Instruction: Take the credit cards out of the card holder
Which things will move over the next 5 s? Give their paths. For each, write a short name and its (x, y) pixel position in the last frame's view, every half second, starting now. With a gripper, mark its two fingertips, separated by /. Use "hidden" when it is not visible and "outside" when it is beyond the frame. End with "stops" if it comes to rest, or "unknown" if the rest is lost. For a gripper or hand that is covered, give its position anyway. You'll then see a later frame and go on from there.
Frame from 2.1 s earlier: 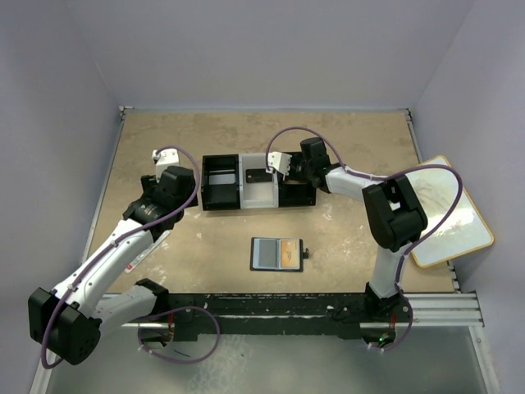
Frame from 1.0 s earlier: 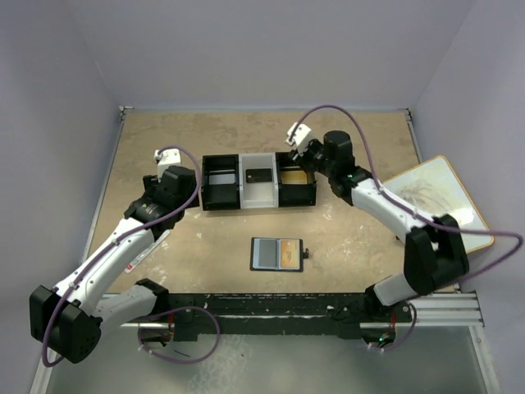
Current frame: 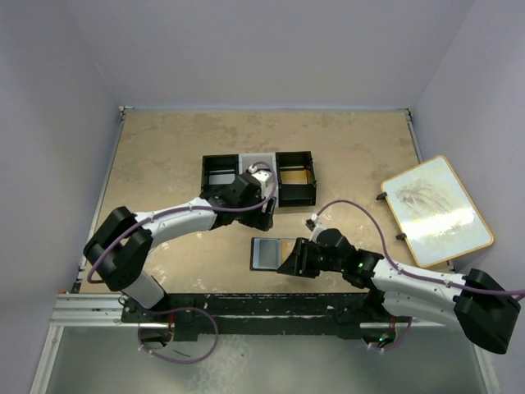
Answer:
gold credit card: (290, 254) (287, 248) (282, 238) hidden (270, 242) stops
left gripper: (267, 213)/(268, 229) (268, 224)/(268, 241) (269, 242)/(265, 260) (277, 255)/(270, 274) (263, 234)/(259, 250) (267, 227)/(265, 238) (267, 230)/(263, 241) (266, 233)/(261, 243) stops
right gripper: (277, 270)/(290, 274) (283, 263)/(295, 269) (285, 238)/(294, 248) (283, 226)/(288, 236) (275, 231)/(286, 238) (269, 241)/(281, 248) (271, 243)/(281, 250) (274, 244)/(282, 250) stops

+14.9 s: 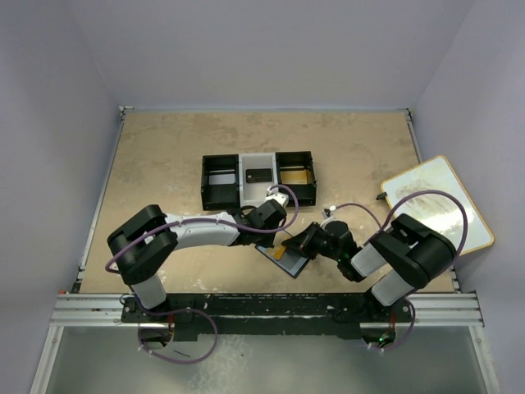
gold credit card: (282, 248) (284, 250) (284, 250) (284, 250) (285, 249) (293, 242) (304, 219) (304, 188) (294, 178) (290, 176) hidden
left gripper: (275, 238)/(271, 248) (275, 238)/(271, 248) (275, 238)/(271, 248) (275, 238)/(271, 248) (275, 238)/(271, 248) (273, 237)/(269, 247) (258, 223)/(260, 238) (205, 174)/(235, 210) (167, 174)/(206, 204) (159, 175)/(202, 204) (158, 175)/(202, 204)
right gripper: (281, 243)/(286, 248) (285, 246)/(290, 252) (285, 245)/(290, 251) (284, 245)/(289, 251) (285, 245)/(289, 250) (293, 239)/(296, 243) (304, 219)/(307, 222) (305, 187)/(308, 191) (293, 174)/(298, 178) (285, 171)/(290, 175) (281, 171)/(287, 176)

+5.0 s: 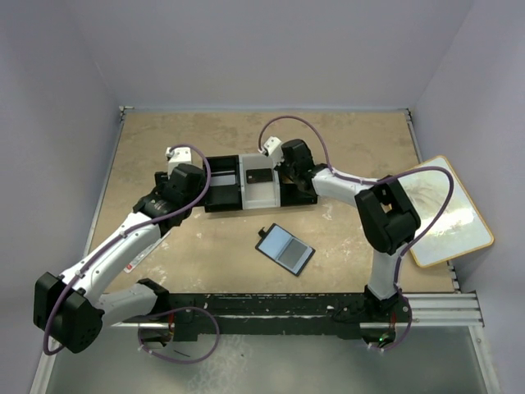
left gripper: (157, 175)/(202, 204) (158, 175)/(202, 204) (158, 175)/(202, 204) (159, 175)/(202, 204) (160, 175)/(203, 205) (161, 175)/(204, 205) (162, 175)/(204, 205) (162, 175)/(204, 205) (163, 175)/(205, 206) (166, 176)/(207, 208) (215, 200)/(234, 230)
right gripper: (281, 171)/(286, 176) (281, 170)/(288, 177) (283, 169)/(293, 177) (286, 169)/(294, 179) (290, 171)/(294, 181) (290, 173)/(295, 183) (289, 171)/(295, 180) (288, 171)/(294, 180) (290, 170)/(295, 181) (309, 171)/(304, 194) (302, 214)/(309, 227)

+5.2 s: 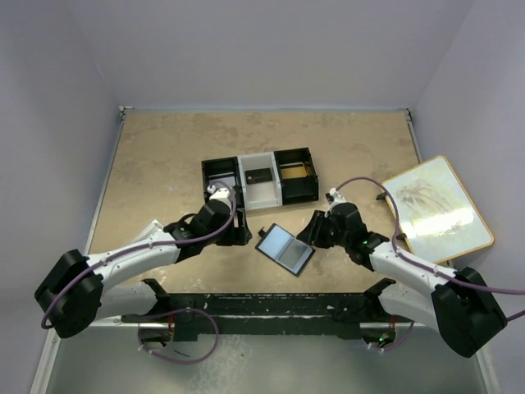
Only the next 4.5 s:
left gripper: (242, 213)/(248, 241) (253, 219)/(255, 246) (259, 223)/(258, 250) (260, 225)/(259, 250) (263, 230)/(261, 250) (265, 234)/(262, 250) (265, 234)/(262, 250) (266, 235)/(263, 250) stops

